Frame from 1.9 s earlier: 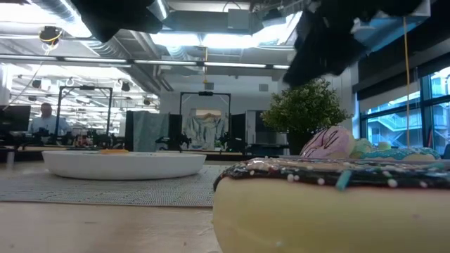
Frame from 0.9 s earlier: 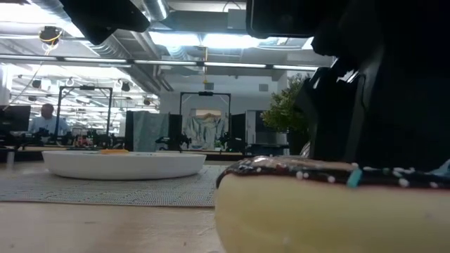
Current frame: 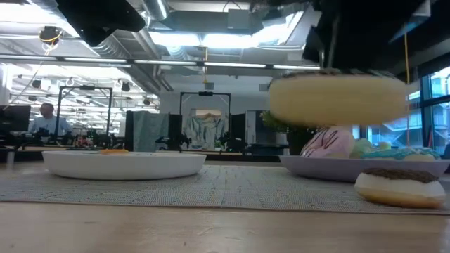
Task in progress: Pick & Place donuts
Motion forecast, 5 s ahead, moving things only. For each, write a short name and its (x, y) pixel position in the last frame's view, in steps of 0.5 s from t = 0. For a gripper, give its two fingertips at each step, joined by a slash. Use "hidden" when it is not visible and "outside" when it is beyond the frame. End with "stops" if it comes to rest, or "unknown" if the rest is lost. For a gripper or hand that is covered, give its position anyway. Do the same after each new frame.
large chocolate-glazed sprinkle donut: (339, 98) (347, 95) (353, 126) (359, 146) (363, 147) stops
robot's left gripper: (139, 26)/outside (144, 29)/outside (147, 30)/(136, 3) (147, 31)/(136, 3) (146, 30)/(135, 2) (146, 30)/(135, 2) (171, 6)/outside outside outside outside outside
robot's right gripper: (335, 108)/(329, 114) (342, 96)/(341, 95) (351, 137)/(350, 135) (358, 146)/(356, 143) (365, 149)/(360, 143) (352, 124)/(349, 120) (334, 42)/(331, 54) outside/(374, 8) (393, 114)/(385, 134) (401, 162)/(394, 166) (404, 168)/(395, 172)

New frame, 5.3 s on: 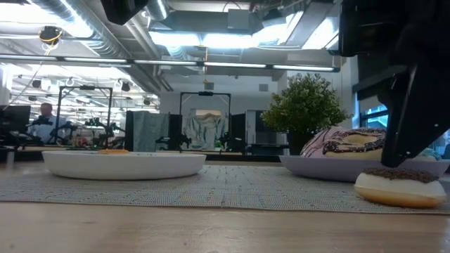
small white donut with chocolate crumbs: (400, 188) (400, 188) (394, 174) (355, 84) hidden hidden hidden hidden hidden hidden (169, 112)
robot's left gripper: outside outside outside outside outside outside outside outside outside (172, 6)/(172, 9) (163, 92)/(162, 95)
robot's right gripper: (397, 161)/(385, 169) (383, 187)/(381, 188) (390, 199)/(387, 198) (349, 97)/(345, 106) outside outside outside outside outside outside outside

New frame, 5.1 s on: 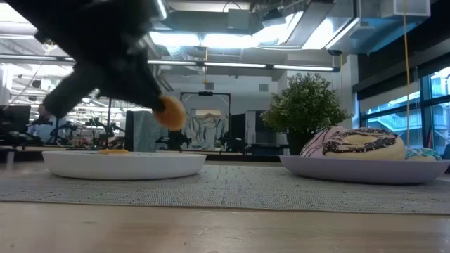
small white donut with chocolate crumbs: (169, 112) (169, 141) (172, 147) (177, 144) (177, 148) (170, 153) (166, 156) (163, 158) stops
robot's left gripper: (165, 103)/(164, 106) (165, 134)/(164, 137) (167, 140)/(165, 143) (174, 136)/(172, 140) (174, 138)/(170, 146) (170, 142)/(163, 153) (158, 152)/(144, 166) (156, 130)/(142, 138) outside outside outside

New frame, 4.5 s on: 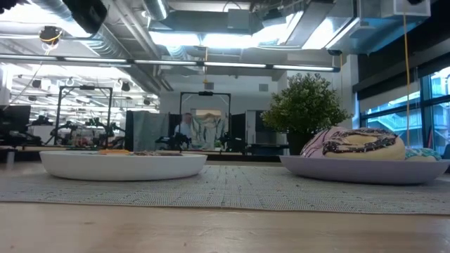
robot's left gripper: outside outside outside (126, 18)/outside (118, 28)/(105, 9) (121, 40)/(110, 22) stops
robot's right gripper: outside outside outside outside outside outside outside outside/(408, 21) outside/(408, 33) stops

